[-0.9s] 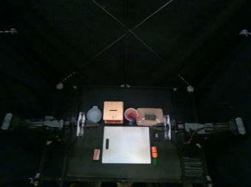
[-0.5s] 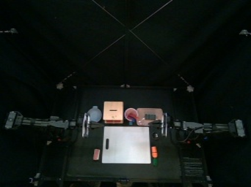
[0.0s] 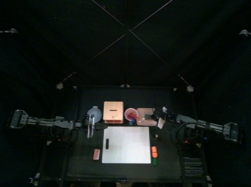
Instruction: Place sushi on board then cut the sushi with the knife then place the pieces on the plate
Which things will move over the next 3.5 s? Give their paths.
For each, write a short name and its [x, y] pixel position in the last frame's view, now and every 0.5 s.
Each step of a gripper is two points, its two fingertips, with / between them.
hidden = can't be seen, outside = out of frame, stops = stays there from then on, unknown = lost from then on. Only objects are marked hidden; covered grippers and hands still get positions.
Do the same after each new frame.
dark green sushi roll: [150, 117] [150, 117] [150, 117] [150, 117] [150, 117] [148, 117] [146, 125] [142, 133]
right gripper: [151, 116]/[149, 120] [149, 115]/[148, 120] [149, 114]/[149, 120] [149, 114]/[149, 120] [149, 115]/[149, 119] [149, 116]/[148, 119] [148, 124]/[145, 127] [144, 132]/[140, 134]

